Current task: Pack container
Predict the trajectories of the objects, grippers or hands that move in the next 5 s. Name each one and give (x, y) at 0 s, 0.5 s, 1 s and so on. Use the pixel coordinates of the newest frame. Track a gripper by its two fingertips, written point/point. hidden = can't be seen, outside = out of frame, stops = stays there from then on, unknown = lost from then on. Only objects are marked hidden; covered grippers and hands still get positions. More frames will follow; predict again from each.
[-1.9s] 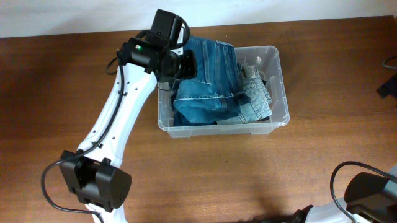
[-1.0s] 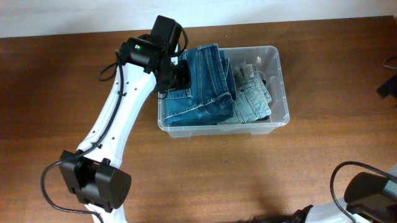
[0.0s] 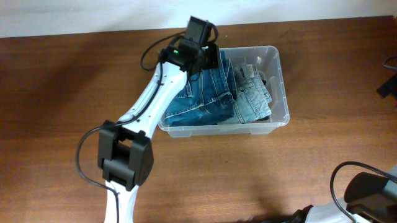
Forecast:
robot's left gripper: (212, 57)/(212, 57) (213, 62)/(213, 62) (214, 70)/(214, 70) (215, 70)/(215, 70) (215, 61)/(215, 61) (211, 47)/(211, 47) (212, 61)/(212, 61) (212, 66)/(212, 66) (214, 72)/(214, 72) (223, 100)/(223, 100) (224, 104)/(224, 104)

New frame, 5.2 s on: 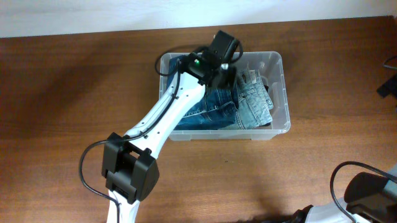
robot's left gripper: (224, 78)/(224, 78) (219, 69)/(221, 69) (212, 63)/(222, 65) (177, 52)/(211, 55) (164, 59)/(201, 64) (155, 79)/(191, 86) (143, 73)/(179, 80) (125, 103)/(160, 106) (105, 130)/(140, 133) (91, 137)/(127, 137) (93, 145)/(128, 144)

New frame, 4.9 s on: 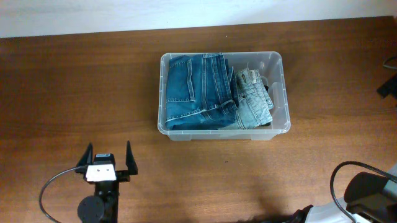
robot's right gripper: (384, 98)/outside (384, 98)/outside (384, 98)/outside (384, 98)/outside (383, 66)/outside (317, 100)/(349, 114) (289, 127)/(317, 132) (284, 128)/(313, 130) (279, 132)/(309, 132) stops

